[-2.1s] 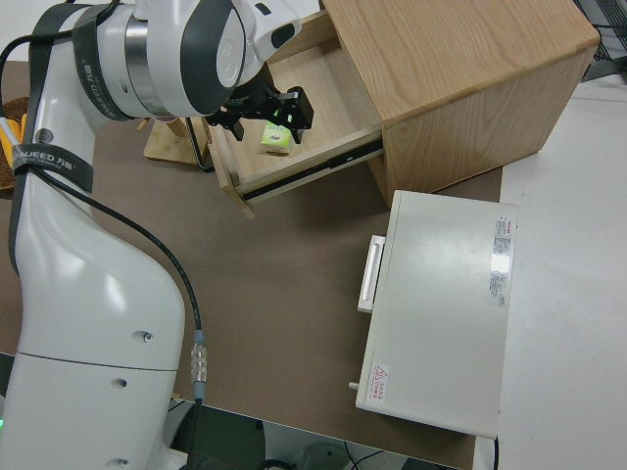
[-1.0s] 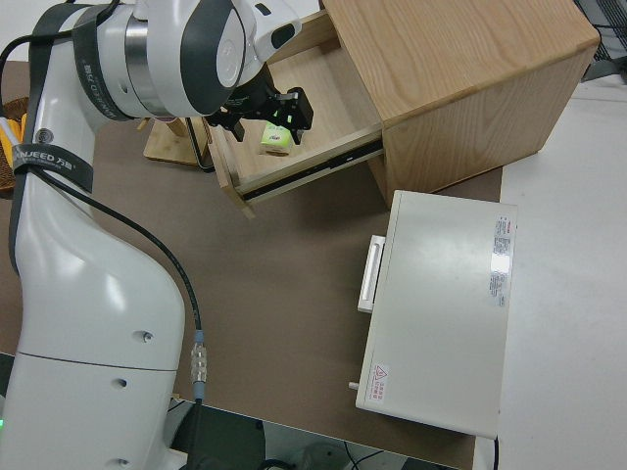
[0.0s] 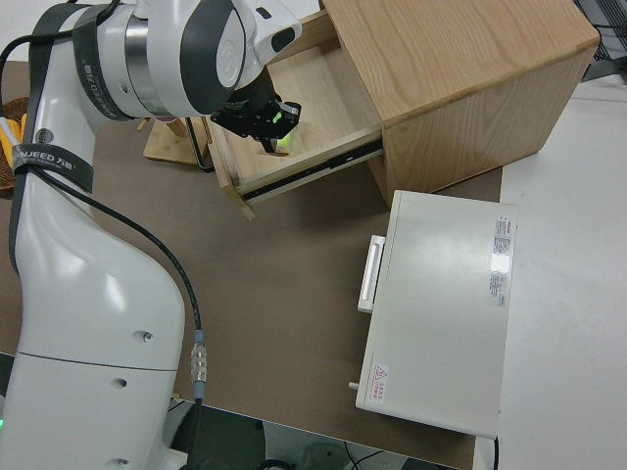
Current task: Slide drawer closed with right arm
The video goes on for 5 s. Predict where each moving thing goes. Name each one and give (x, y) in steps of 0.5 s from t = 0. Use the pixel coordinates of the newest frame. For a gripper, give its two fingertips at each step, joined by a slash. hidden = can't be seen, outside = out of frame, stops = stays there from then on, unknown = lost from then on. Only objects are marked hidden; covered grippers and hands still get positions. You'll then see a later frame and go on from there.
wooden drawer with black handle: (284, 114) (284, 114) (284, 114) (284, 114) (284, 114) (284, 114) (284, 114) (284, 114) (296, 109) (308, 104) (320, 99)
small green carton: (279, 132) (279, 132) (279, 132) (279, 132) (279, 132) (279, 132) (279, 132) (279, 132) (291, 127) (304, 122) (317, 117)
black robot gripper: (268, 152)/(273, 152) (225, 152)/(230, 151) (181, 153)/(186, 150) (140, 154)/(145, 149) (132, 151)/(138, 146) (140, 154)/(146, 149) (153, 160)/(159, 155) (167, 165)/(173, 161) (186, 160)/(192, 156) (206, 155)/(212, 151) (225, 149)/(231, 145)

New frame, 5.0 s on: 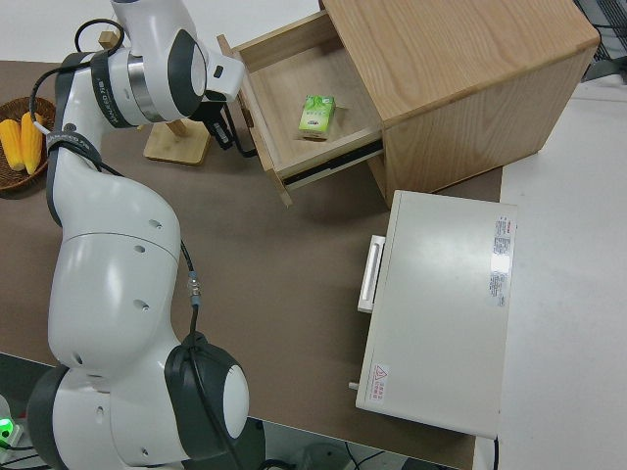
wooden drawer with black handle: (320, 99) (337, 92) (355, 84) (372, 77) (386, 71) (397, 67) (407, 62) (413, 60) stops
small green carton: (317, 117) (335, 109) (353, 102) (370, 95) (380, 91) hidden hidden hidden hidden hidden hidden
black robot gripper: (225, 149)/(231, 145) (243, 142)/(249, 138) (261, 136)/(267, 132) (280, 132)/(286, 128) (296, 130)/(303, 127) (310, 131)/(317, 127) (323, 131)/(331, 128) (329, 132)/(337, 129) (324, 134)/(331, 132) (307, 140)/(313, 138) (291, 146)/(295, 144)

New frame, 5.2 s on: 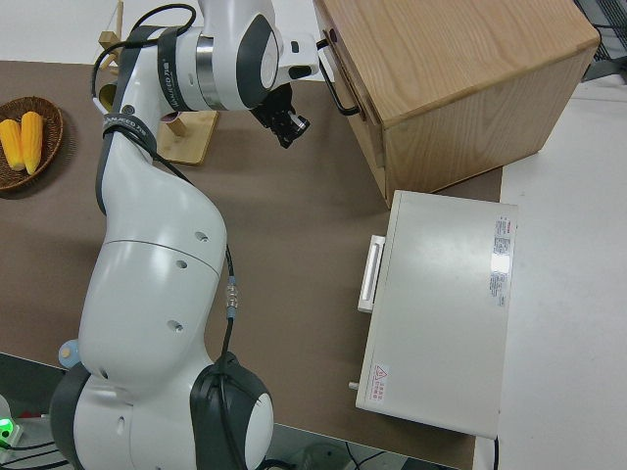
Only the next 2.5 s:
black robot gripper: (284, 148)/(288, 146) (278, 159)/(283, 158) (272, 170)/(277, 170) (273, 174)/(278, 174) (266, 172)/(279, 172) (255, 166)/(280, 166)

